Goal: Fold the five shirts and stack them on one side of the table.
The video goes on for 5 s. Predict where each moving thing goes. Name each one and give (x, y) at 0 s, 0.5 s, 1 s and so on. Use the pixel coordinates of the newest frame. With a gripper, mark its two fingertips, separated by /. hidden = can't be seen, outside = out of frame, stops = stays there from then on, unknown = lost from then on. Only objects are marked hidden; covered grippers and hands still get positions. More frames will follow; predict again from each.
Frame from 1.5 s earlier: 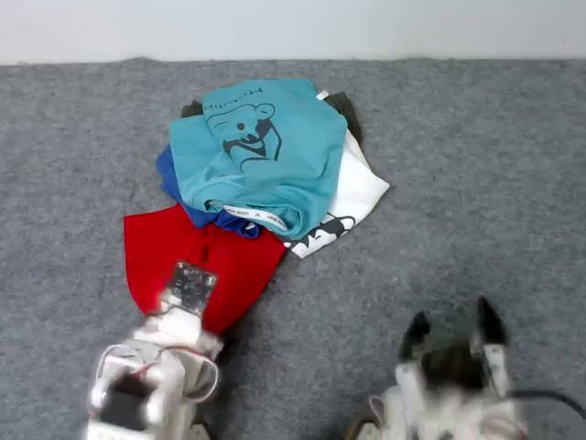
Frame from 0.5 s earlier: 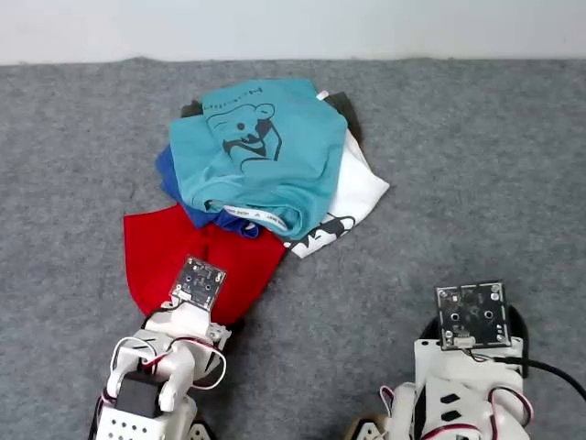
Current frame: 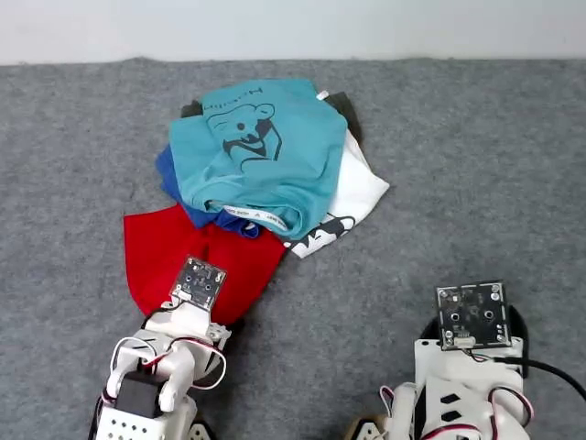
left gripper: (165, 313)/(231, 332) (165, 313)/(231, 332) (165, 313)/(231, 332) (165, 313)/(231, 332) (165, 313)/(231, 332) (165, 313)/(231, 332) (169, 303)/(237, 321) (165, 283)/(234, 298) (133, 248)/(195, 258) (114, 208)/(184, 208) (133, 189)/(206, 193)
right gripper: (439, 319)/(505, 306) (439, 319)/(505, 306) (439, 319)/(505, 306) (439, 319)/(505, 306) (439, 319)/(505, 306) (439, 319)/(505, 306) (439, 319)/(505, 306) (439, 319)/(505, 306) (439, 319)/(505, 306) (451, 270)/(513, 265) (466, 241)/(522, 244)

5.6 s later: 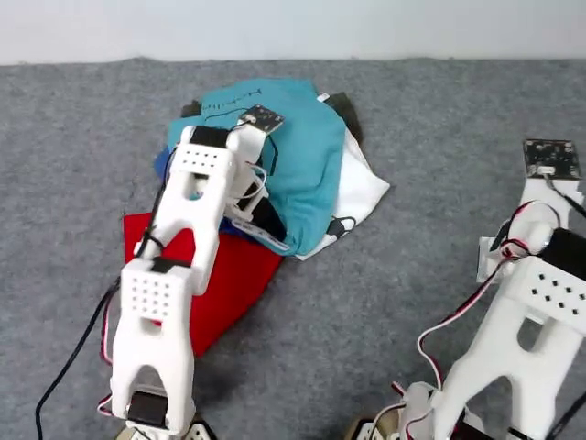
teal printed shirt: (261, 161) (238, 138) (121, 102) (63, 111) (117, 159) (131, 184) (97, 185) (63, 187) (55, 188) (58, 188) (45, 173)
royal blue shirt: (223, 183) (197, 160) hidden hidden (84, 209) (80, 215) (33, 225) hidden hidden hidden hidden
white printed shirt: (319, 190) (277, 173) (147, 151) (85, 168) (129, 216) (138, 231) (92, 242) (47, 256) (38, 261) (38, 261) hidden
red shirt: (224, 238) (220, 222) (219, 213) (221, 216) (224, 219) (225, 220) (194, 215) (131, 217) (118, 216) (115, 225) (49, 237)
dark olive shirt: (264, 136) (257, 136) (249, 136) stops
left gripper: (218, 203)/(284, 236) (200, 183)/(215, 191) (78, 151)/(89, 152) (23, 164)/(45, 159) (48, 200)/(93, 189) (149, 196)/(204, 195) (132, 197)/(157, 196) (58, 185)/(69, 181) (75, 141)/(122, 115) (133, 185)/(178, 177) (71, 173)/(87, 166)
right gripper: (490, 249)/(536, 258) (488, 252)/(534, 261) (484, 258)/(530, 267) (481, 262)/(527, 272) (481, 263)/(527, 272) (481, 263)/(526, 272) (481, 264)/(526, 273) (474, 271)/(520, 281) stops

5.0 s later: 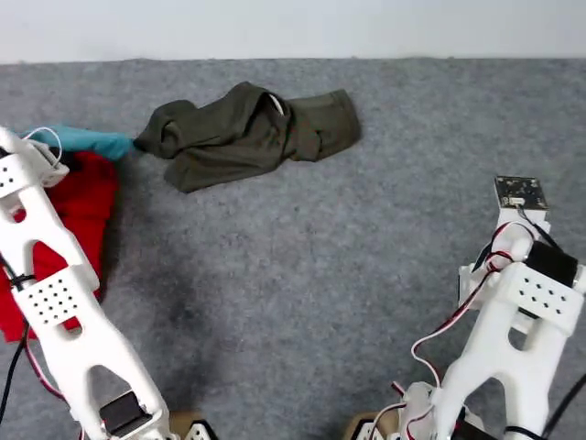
red shirt: (44, 238) (57, 243) stops
dark olive shirt: (247, 136) (247, 136) (248, 135) (256, 137) (279, 151) (302, 164) (350, 214) (368, 240) stops
left gripper: (66, 172)/(81, 165) (114, 143)/(158, 124) (151, 158)/(184, 147) (189, 135)/(198, 132) (280, 156)/(288, 158) (371, 177)/(378, 183) (425, 194)/(447, 223) (356, 135)/(405, 156) (294, 105)/(350, 113) (273, 121)/(322, 130) (251, 136)/(294, 147)
right gripper: (472, 274)/(517, 283) (472, 274)/(517, 283) (472, 274)/(517, 283) (478, 278)/(522, 288) (508, 295)/(546, 313) (539, 313)/(570, 339) (553, 328)/(581, 356) (535, 313)/(568, 340) (492, 285)/(529, 303) (441, 256)/(480, 262) (391, 227)/(432, 220)

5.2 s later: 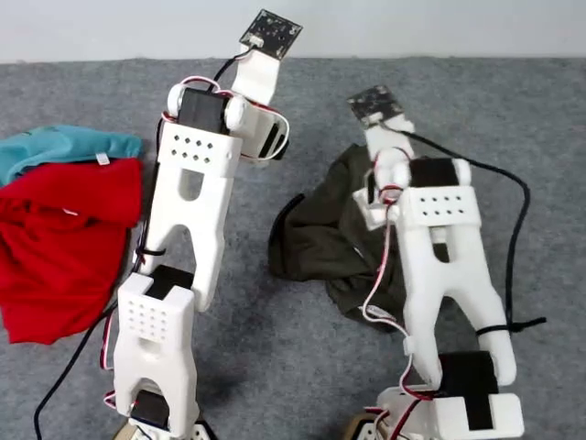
dark olive shirt: (371, 242) (371, 242) (371, 242) (371, 242) (372, 242) (386, 254) (394, 265) (394, 268) (388, 268) (371, 269) (357, 269)
left gripper: (243, 142)/(283, 154) (231, 145)/(271, 154) (223, 147)/(262, 154) (223, 147)/(262, 154) (233, 160)/(273, 168) (296, 182)/(335, 198) (342, 213)/(376, 232) (352, 230)/(373, 243) (345, 236)/(356, 242) (305, 213)/(325, 223) (281, 195)/(309, 208)
right gripper: (371, 215)/(412, 203) (376, 226)/(407, 216) (384, 231)/(403, 225) (399, 222)/(407, 219) (427, 238)/(435, 236) (483, 309)/(492, 310) (509, 342)/(518, 344) (506, 327)/(515, 328) (498, 306)/(508, 307) (495, 302)/(504, 303) (492, 298)/(502, 299)

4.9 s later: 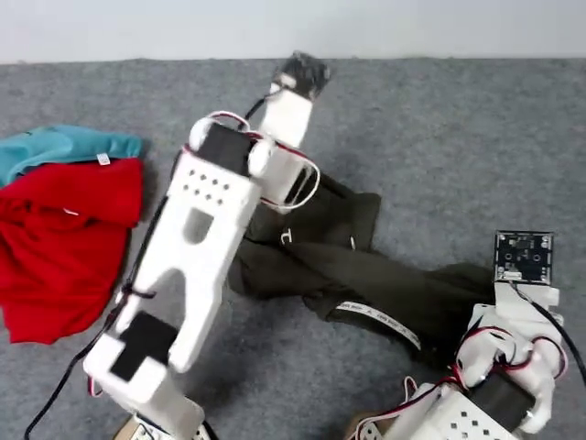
left gripper: (273, 194)/(300, 207) (313, 197)/(346, 213) (334, 214)/(359, 225) (350, 234)/(363, 240) (339, 205)/(361, 214) (333, 191)/(361, 203) (341, 219)/(366, 229) (353, 235)/(363, 239) (344, 203)/(369, 214) (337, 214)/(366, 227) (338, 230)/(361, 240)

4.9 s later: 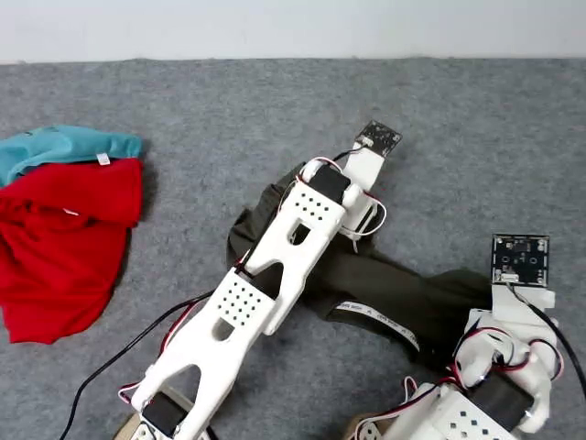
dark olive shirt: (357, 269) (357, 269) (361, 254) (357, 241) (355, 240) (357, 241) (357, 241) (356, 239) (353, 234) (339, 195) (334, 112)
left gripper: (335, 229)/(363, 241) (348, 231)/(355, 236) (316, 158)/(324, 161) (203, 119)/(236, 123) (279, 174)/(313, 181) (297, 202)/(329, 211) (294, 208)/(316, 215) (300, 206)/(309, 208) (302, 174)/(311, 177) (271, 104)/(279, 106) (229, 13)/(237, 15)
right gripper: (491, 302)/(500, 302) (491, 302)/(500, 302) (500, 286)/(509, 287) (505, 213)/(515, 214) (476, 183)/(485, 184) (482, 195)/(491, 196) (482, 195)/(491, 196) (480, 189)/(489, 190) (475, 173)/(484, 174) (455, 108)/(464, 109) (462, 5)/(472, 5)

